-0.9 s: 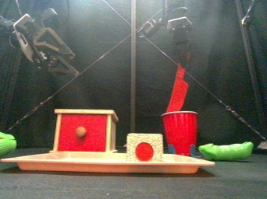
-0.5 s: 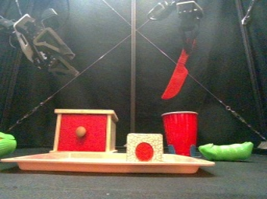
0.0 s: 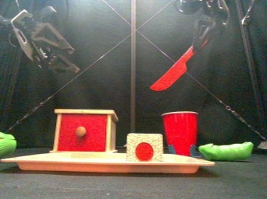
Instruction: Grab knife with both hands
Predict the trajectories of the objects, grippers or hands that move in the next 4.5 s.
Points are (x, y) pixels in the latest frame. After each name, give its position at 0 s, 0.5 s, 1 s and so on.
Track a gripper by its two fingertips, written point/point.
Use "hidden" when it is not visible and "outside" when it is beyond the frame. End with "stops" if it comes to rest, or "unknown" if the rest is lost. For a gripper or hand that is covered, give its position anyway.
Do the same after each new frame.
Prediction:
red plastic knife: (176, 70) (164, 51) (157, 54) (156, 60) (157, 67) (157, 61) (155, 54) (154, 48) stops
left gripper: (73, 51)/(78, 70) (79, 42)/(83, 65) (87, 48)/(82, 69) (80, 49)/(76, 67) (99, 49)/(98, 67) (117, 51)/(115, 69) (119, 39)/(115, 55) (122, 32)/(119, 50) (126, 35)/(126, 55) (126, 39)/(126, 56)
right gripper: (195, 51)/(193, 49) (192, 41)/(193, 42) (185, 48)/(186, 50) (182, 55)/(184, 57) (185, 61)/(187, 63) (188, 57)/(189, 59) (187, 51)/(188, 54) (185, 46)/(187, 49) stops

